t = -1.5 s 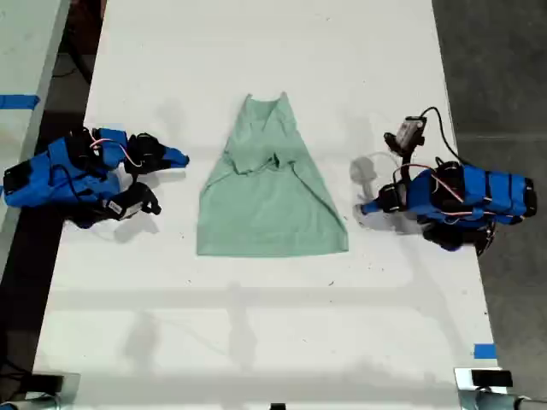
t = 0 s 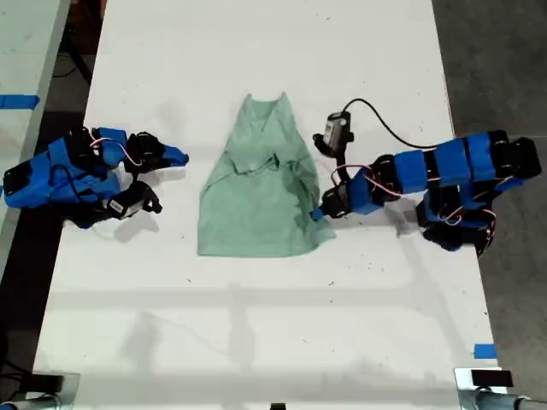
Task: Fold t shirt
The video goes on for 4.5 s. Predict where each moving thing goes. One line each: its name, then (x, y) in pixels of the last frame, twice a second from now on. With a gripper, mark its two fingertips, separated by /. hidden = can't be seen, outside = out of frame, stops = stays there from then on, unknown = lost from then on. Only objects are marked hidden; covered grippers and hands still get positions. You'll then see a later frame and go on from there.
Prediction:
mint green t-shirt: (263, 190) (254, 190) stops
robot's right gripper: (316, 212)/(315, 213) (272, 219)/(267, 223) (284, 211)/(277, 215) (354, 213)/(354, 214) (361, 205)/(361, 205) stops

